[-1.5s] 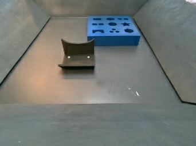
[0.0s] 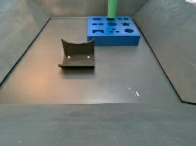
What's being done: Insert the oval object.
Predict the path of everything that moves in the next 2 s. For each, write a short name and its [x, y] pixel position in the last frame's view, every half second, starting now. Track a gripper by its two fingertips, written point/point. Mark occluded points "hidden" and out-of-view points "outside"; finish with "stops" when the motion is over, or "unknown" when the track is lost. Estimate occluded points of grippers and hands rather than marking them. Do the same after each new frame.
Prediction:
green oval peg: [112, 8] [111, 9] [111, 10] [111, 12] [111, 13]
robot gripper: outside outside [106, 1]/[117, 1] [106, 5]/[117, 4] [107, 6]/[117, 6]

